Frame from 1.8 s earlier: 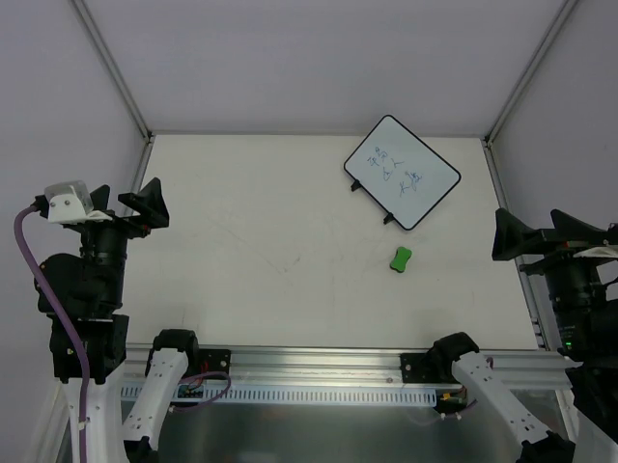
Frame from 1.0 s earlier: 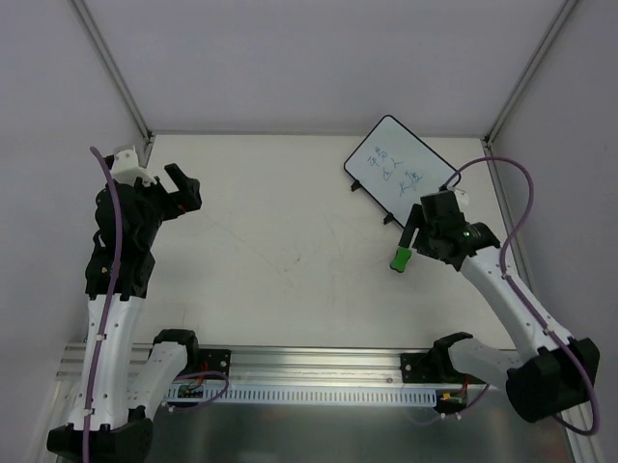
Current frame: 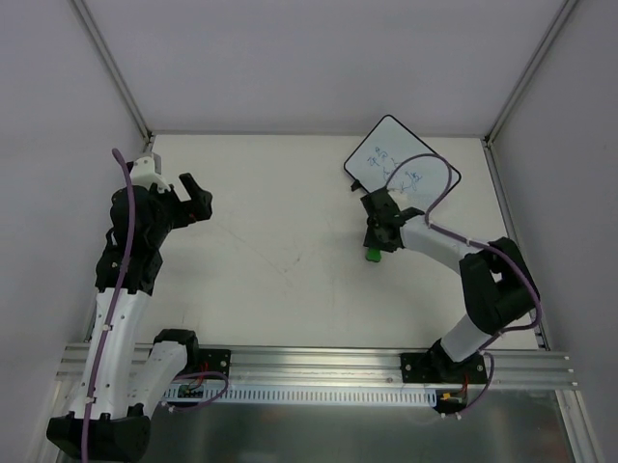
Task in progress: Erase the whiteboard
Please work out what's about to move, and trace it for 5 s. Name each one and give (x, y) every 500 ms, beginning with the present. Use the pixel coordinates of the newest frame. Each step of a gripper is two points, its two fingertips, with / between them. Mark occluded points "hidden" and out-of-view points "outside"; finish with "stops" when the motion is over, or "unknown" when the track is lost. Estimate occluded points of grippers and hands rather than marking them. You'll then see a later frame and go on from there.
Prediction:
small whiteboard: (402, 173) (402, 173) (402, 173) (402, 173) (402, 173) (402, 173) (402, 173) (401, 172) (408, 165) (403, 150) (360, 176)
green eraser: (375, 249) (279, 264) (267, 268) stops
robot's left gripper: (174, 200)/(209, 193) (188, 209)/(221, 201) (189, 214)/(222, 207) (188, 217)/(221, 210) (194, 219)/(227, 214) (198, 219)/(230, 216) (200, 218)/(232, 215) (201, 219)/(233, 216) (203, 219)/(235, 217) (210, 222)/(241, 219) (227, 234)/(257, 224)
robot's right gripper: (371, 244)/(380, 246) (271, 260)/(278, 255) (266, 256)/(291, 239) (415, 162)/(445, 166) (451, 172)/(468, 178) (446, 173)/(457, 177) (443, 175)/(448, 178) (439, 175)/(439, 175) (440, 172)/(441, 172) (454, 140)/(455, 140) (387, 175)/(388, 175)

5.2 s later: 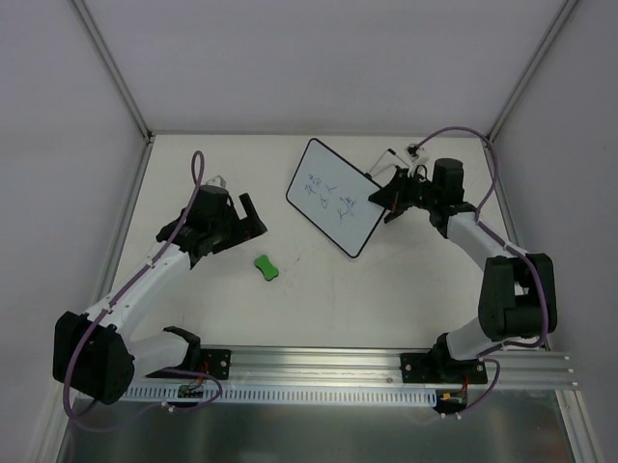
small whiteboard: (337, 198) (328, 204) (326, 205) (325, 206) (325, 206) (325, 206) (325, 206) (325, 209) (320, 211) stops
green eraser: (267, 268) (267, 268) (267, 268) (265, 269) (264, 268) (263, 269) (263, 264) (283, 200) (294, 186) (295, 186) (283, 199)
robot's left gripper: (235, 240)/(265, 228) (243, 260)/(267, 247) (252, 274)/(272, 262) (257, 273)/(270, 265) (257, 269)/(270, 261) (256, 271)/(268, 264) (259, 264)/(267, 260) (280, 194)/(289, 192) (290, 184)/(298, 181) (291, 186)/(299, 182) (280, 199)/(286, 195)
robot's right gripper: (371, 196)/(371, 196) (361, 208)/(362, 208) (360, 211)/(360, 210) (359, 211)/(360, 211) (359, 211)/(360, 211) (359, 211)/(360, 211) (359, 211)/(359, 211) (358, 213)/(358, 213) stops

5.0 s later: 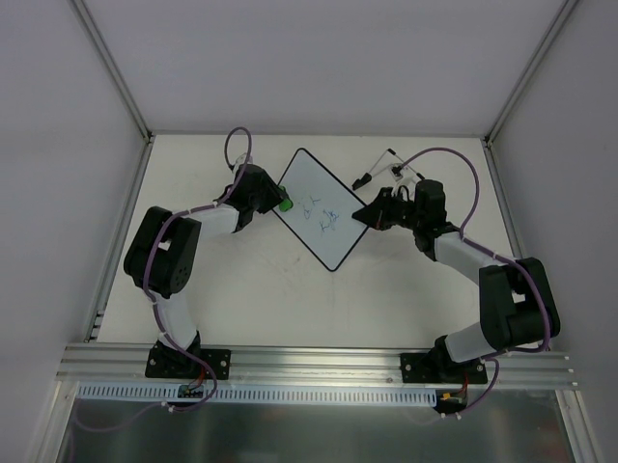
green eraser: (283, 199) (308, 189) (311, 186) (302, 202) (308, 206) (329, 209) (336, 209) (321, 221) (300, 225) (301, 186) (299, 217)
robot's left gripper: (280, 199)/(286, 195) (304, 190)/(310, 186) (308, 186)/(315, 182) (298, 202)/(304, 199) (304, 207)/(310, 203) (328, 209)/(334, 207) (334, 209)/(341, 207) (318, 221)/(324, 218) (297, 226)/(303, 222) (299, 184)/(305, 181) (298, 207)/(304, 204)

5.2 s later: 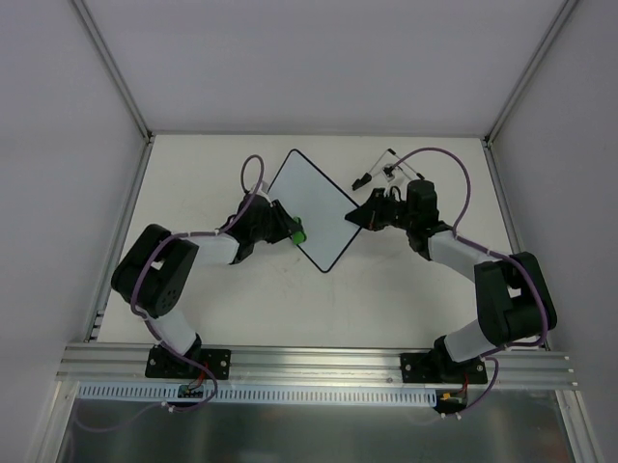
small whiteboard: (313, 210) (304, 223) (309, 218) (332, 192) (378, 155) (402, 149) (407, 162) (405, 170) (404, 175) stops
green eraser: (297, 231) (259, 245) (243, 264) (238, 271) stops
robot's left gripper: (294, 229)/(300, 226) (257, 242)/(264, 239) (232, 273)/(240, 269) (218, 257)/(249, 244) (197, 229)/(232, 221) (189, 230)/(225, 223) (192, 231)/(228, 225) stops
robot's right gripper: (346, 216)/(347, 216) (340, 225)/(340, 225) (342, 222)/(342, 222) (358, 202)/(358, 202) (425, 152)/(426, 152) (445, 155)/(445, 155) (444, 167)/(444, 167) (438, 177)/(439, 177) (434, 180)/(439, 181) (433, 190)/(443, 193) (459, 180)/(484, 187)

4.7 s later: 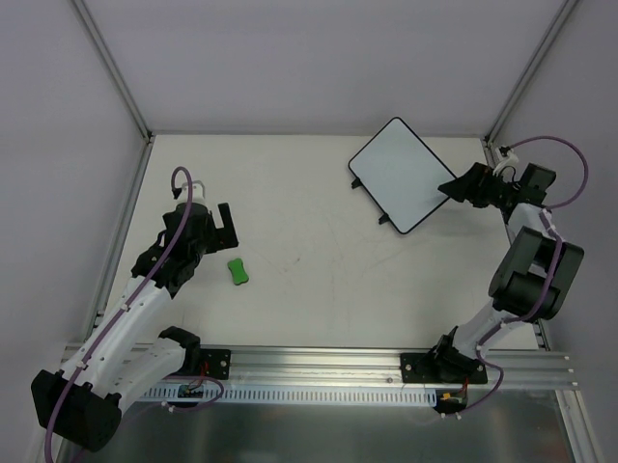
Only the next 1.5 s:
robot's left gripper: (197, 235)/(232, 230) (187, 201)/(226, 196) (119, 154)/(170, 150) (96, 154)/(152, 149)
robot's right gripper: (441, 187)/(457, 191) (492, 156)/(529, 166) (517, 129)/(565, 138) (505, 137)/(556, 143)

